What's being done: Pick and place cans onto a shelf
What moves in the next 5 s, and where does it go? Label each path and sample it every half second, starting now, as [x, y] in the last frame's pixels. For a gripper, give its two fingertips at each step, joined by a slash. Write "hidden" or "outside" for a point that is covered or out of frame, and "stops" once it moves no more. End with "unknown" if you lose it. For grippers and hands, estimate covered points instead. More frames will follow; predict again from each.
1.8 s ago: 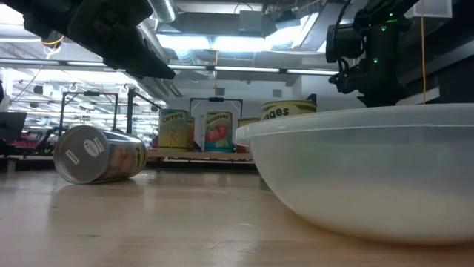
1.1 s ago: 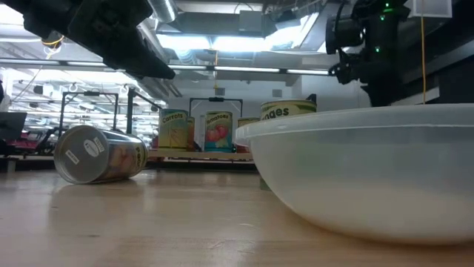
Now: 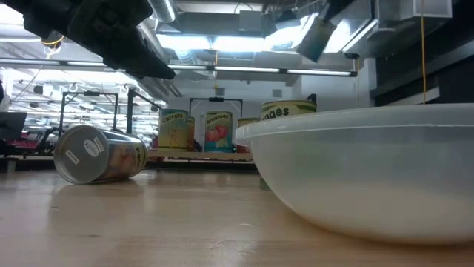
can with blue and yellow label: [315, 39] [283, 45] [270, 83] [272, 113] hidden hidden hidden hidden hidden hidden hidden
robot's right gripper: [326, 24]/[326, 24] [295, 28]/[295, 28] [280, 67]/[280, 67] [278, 97]/[278, 97] [281, 118]/[281, 118] [282, 120]/[282, 120] [283, 120]/[283, 120] [283, 120]/[283, 120] [283, 120]/[282, 120] [283, 120]/[282, 120] [271, 79]/[270, 80]

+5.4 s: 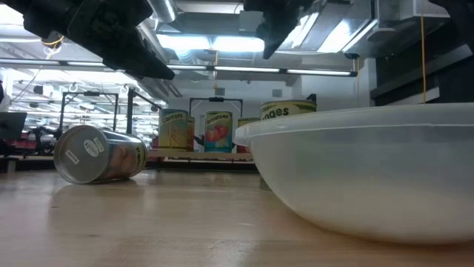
peaches can: [101, 154] [101, 154] [101, 154] [101, 154] [101, 154] [101, 154] [101, 154] [92, 154] [73, 154] [59, 154] [55, 153]
robot's left gripper: [173, 74]/[173, 74] [175, 75]/[174, 73] [183, 79]/[182, 73] [200, 51]/[201, 43] [168, 79]/[173, 71] [173, 111]/[179, 104] [162, 137]/[168, 134] [146, 152]/[151, 149] [123, 154]/[127, 150] [110, 153]/[114, 150] [112, 152]/[113, 151]
robot's right gripper: [268, 59]/[267, 61] [299, 78]/[296, 80] [329, 67]/[326, 70] [343, 96]/[339, 98] [351, 123]/[347, 124] [347, 121]/[343, 122] stops

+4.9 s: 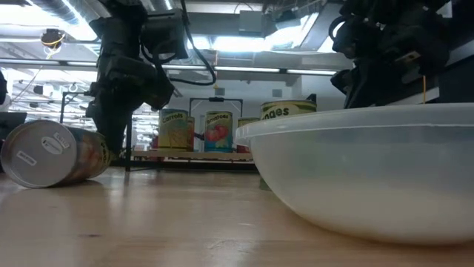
peaches can: [56, 154] [51, 153] [47, 153] [45, 153] [40, 152] [33, 152] [24, 152] [34, 152] [44, 152] [36, 152] [24, 151]
robot's left gripper: [111, 153]/[113, 151] [112, 152]/[112, 152] [108, 151]/[112, 147] [98, 147]/[106, 141] [92, 146]/[100, 139] [82, 145]/[87, 139] [82, 142]/[83, 141] [92, 145]/[92, 145] [123, 148]/[123, 148] [171, 142]/[175, 138] [172, 139]/[179, 131]

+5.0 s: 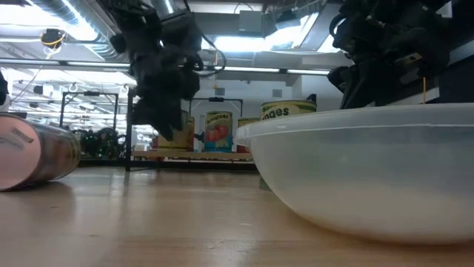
peaches can: [24, 151] [41, 152] [44, 152] [33, 151] [37, 152] [41, 152] [39, 152] [33, 150] [33, 149] [49, 131] [64, 130]
robot's left gripper: [172, 139]/[179, 131] [149, 96]/[156, 81] [66, 42]/[73, 19] outside outside outside outside outside outside outside outside
robot's right gripper: [344, 118]/[340, 119] [303, 74]/[300, 74] [232, 20]/[231, 21] [157, 55]/[157, 56] [122, 91]/[124, 91] [118, 123]/[120, 122] [97, 142]/[98, 141] [84, 142]/[86, 141] [75, 123]/[76, 123] [69, 85]/[69, 88] [65, 65]/[64, 69]

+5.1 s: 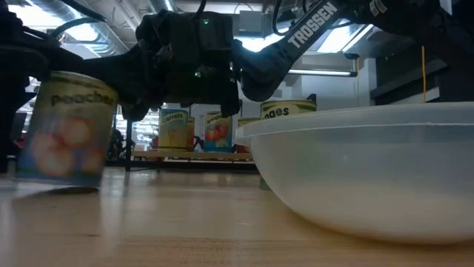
peaches can: [67, 131] [72, 133] [77, 134] [82, 136] [82, 136] [51, 138] [4, 139] hidden hidden hidden hidden
robot's left gripper: outside outside outside [75, 62]/[73, 47] [118, 60]/[121, 44] [124, 97]/[129, 88] [103, 100]/[107, 91] outside outside outside outside
robot's right gripper: [65, 66]/[64, 70] [88, 39]/[86, 44] outside/[154, 4] [272, 22]/[268, 26] [324, 52]/[319, 57] [331, 76]/[326, 80] [320, 72]/[315, 76] [278, 49]/[275, 53] stops

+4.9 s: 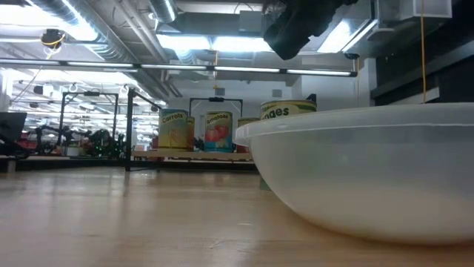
peaches can: hidden hidden hidden [11, 152] [61, 153] [103, 155] [130, 156] [153, 157] [175, 157] [193, 157] [193, 157]
robot's left gripper: outside outside outside outside outside [47, 68]/[47, 57] [92, 129]/[92, 129] [105, 140]/[106, 143] [121, 140]/[125, 141] [142, 129]/[148, 126] [167, 139]/[177, 138]
robot's right gripper: [278, 48]/[274, 52] [277, 48]/[273, 52] [277, 48]/[273, 52] [275, 46]/[271, 50] [222, 26]/[220, 29] [168, 61]/[167, 63] [146, 93]/[146, 93] [147, 144]/[147, 144] [149, 148]/[149, 148] [153, 156]/[153, 156] [154, 158]/[154, 158]

